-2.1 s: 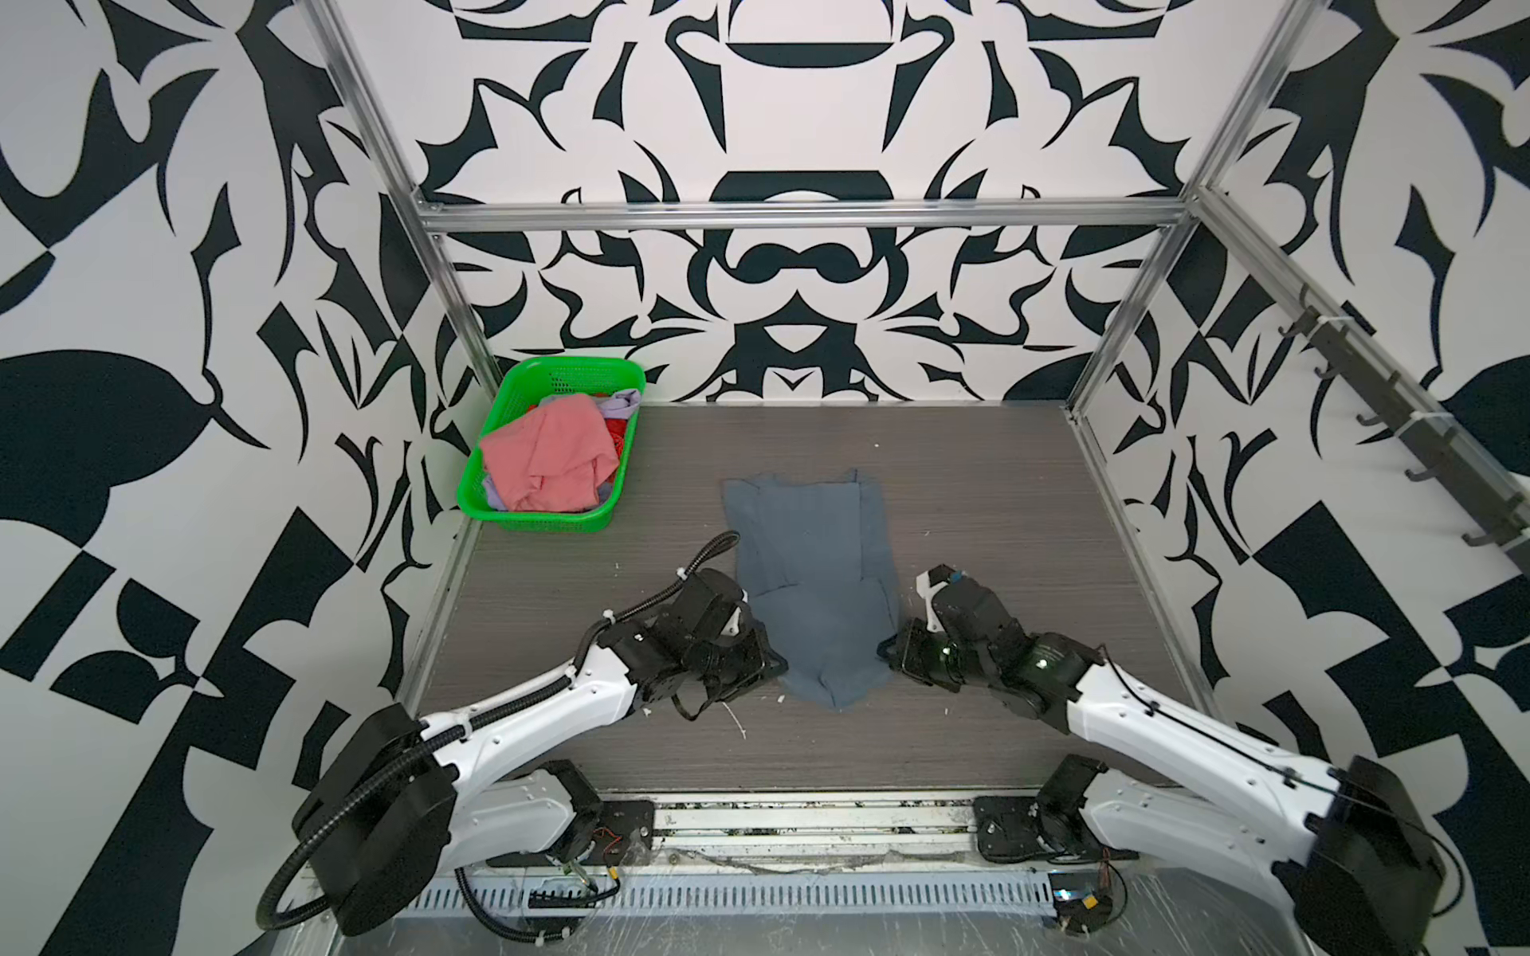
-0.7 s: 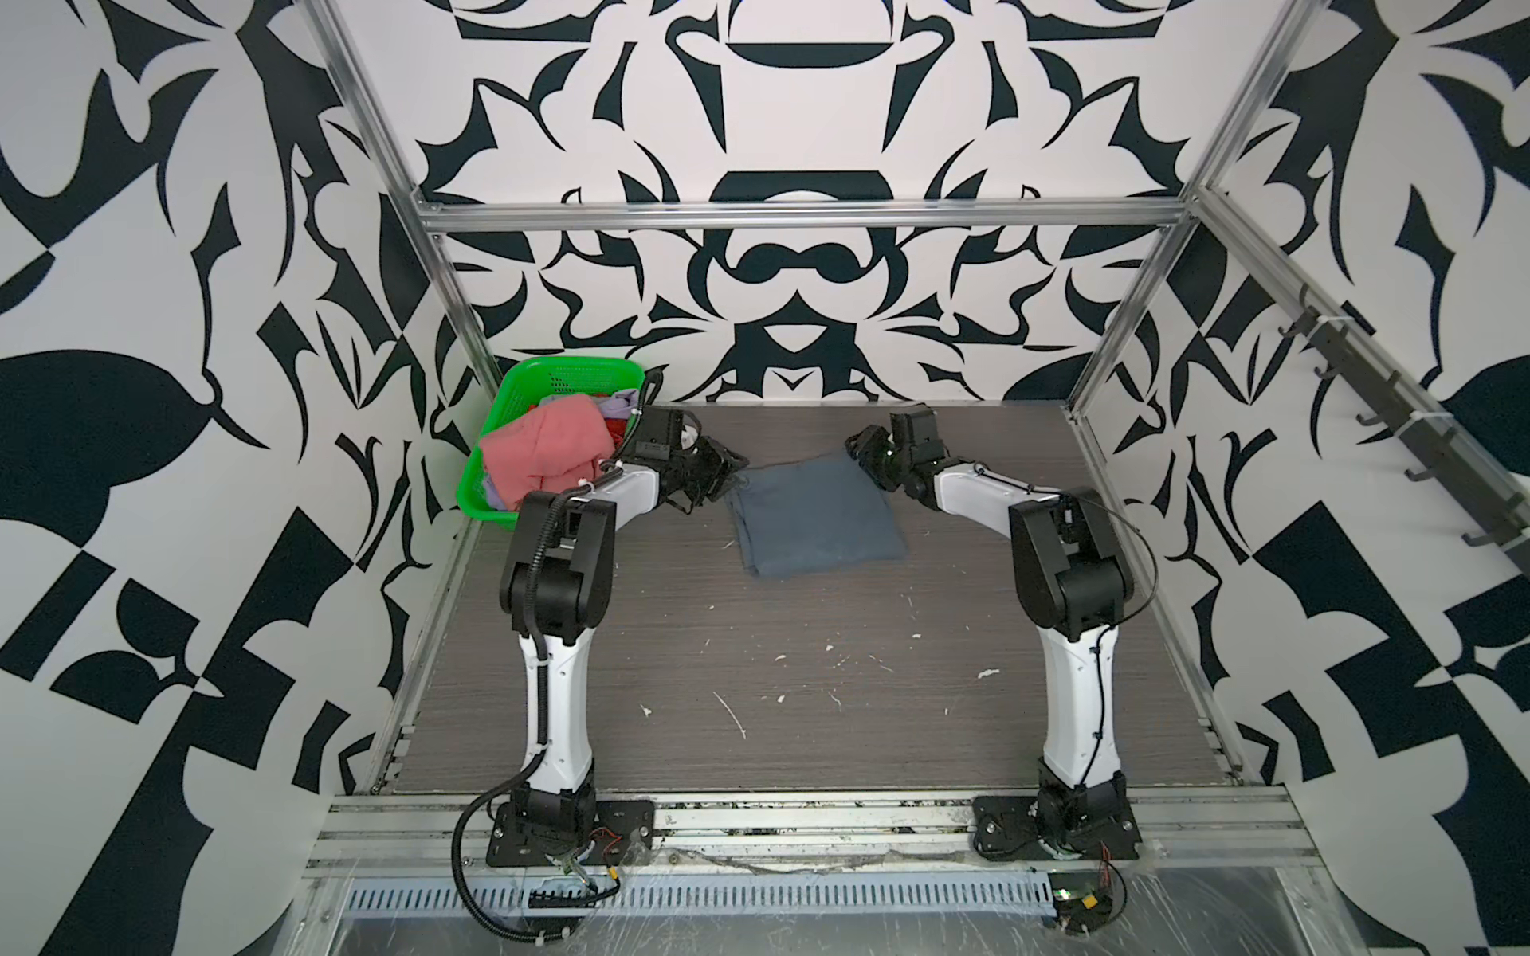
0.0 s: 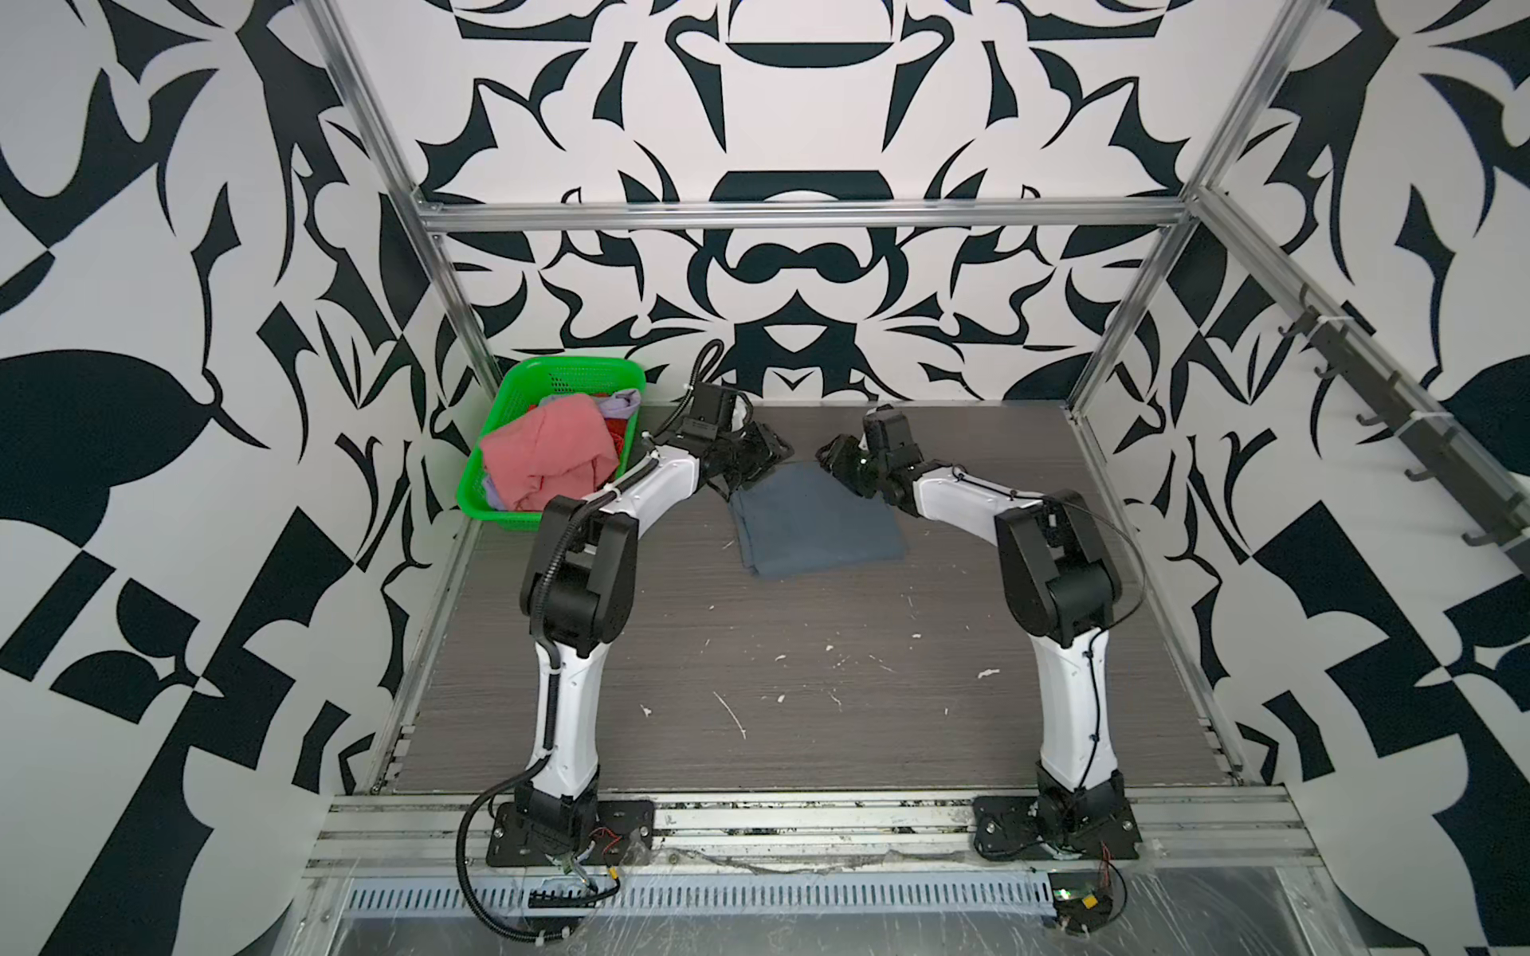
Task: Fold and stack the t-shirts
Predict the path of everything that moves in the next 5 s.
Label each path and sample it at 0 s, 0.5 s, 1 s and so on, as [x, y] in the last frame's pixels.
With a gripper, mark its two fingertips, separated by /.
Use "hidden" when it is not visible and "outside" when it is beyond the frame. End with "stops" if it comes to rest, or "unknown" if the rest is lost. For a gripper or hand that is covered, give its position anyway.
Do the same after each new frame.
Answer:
grey-blue t-shirt: [815, 516] [815, 516] [815, 516] [815, 516] [884, 530] [999, 614] [996, 617] [1020, 614] [1058, 629] [1081, 652] [1090, 662]
robot's left gripper: [773, 467]/[791, 451] [744, 488]/[762, 472] [722, 489]/[742, 475] [768, 493]/[795, 488] [841, 517]/[869, 517] [936, 595]/[964, 592] [839, 520]/[865, 511] [819, 528]/[844, 518] [782, 524]/[810, 513] [770, 506]/[800, 498] [766, 504]/[796, 495]
robot's right gripper: [820, 451]/[838, 465] [837, 464]/[856, 477] [853, 466]/[875, 477] [876, 482]/[917, 494] [984, 486]/[1043, 507] [1024, 494]/[1086, 520] [976, 585]/[1024, 604] [983, 594]/[1015, 610] [1030, 615]/[1061, 640] [1066, 648]/[1097, 680] [1052, 619]/[1086, 657]

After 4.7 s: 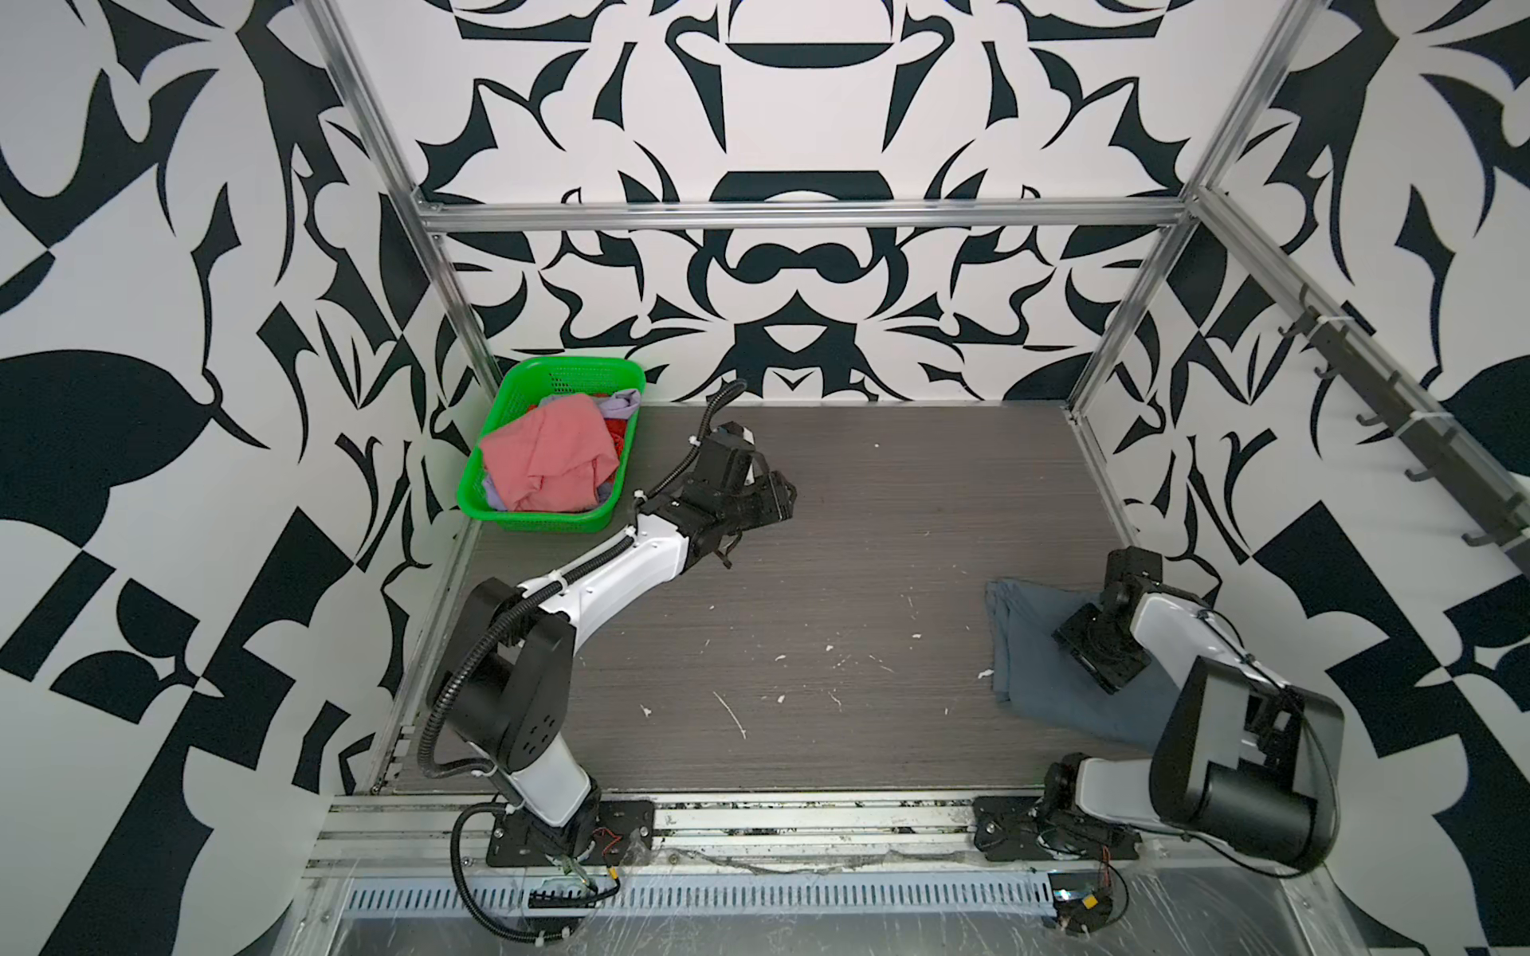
robot's left gripper: [765, 501]/[795, 492] [769, 504]/[798, 495] [762, 511]/[792, 501] [760, 507]/[790, 497] [734, 487]/[774, 479] [598, 498]/[659, 479] [530, 565]/[592, 540] [526, 571]/[586, 550] [528, 553]/[585, 532] stops
robot's right gripper: [1066, 648]/[1096, 679] [1032, 599]/[1066, 638] [984, 606]/[1018, 636] [993, 643]/[1031, 674] [1002, 547]/[1040, 576] [981, 524]/[1033, 536] [935, 563]/[990, 558] [961, 548]/[1029, 559] [987, 538]/[1051, 547] [969, 558]/[1029, 560] [975, 549]/[1035, 554]

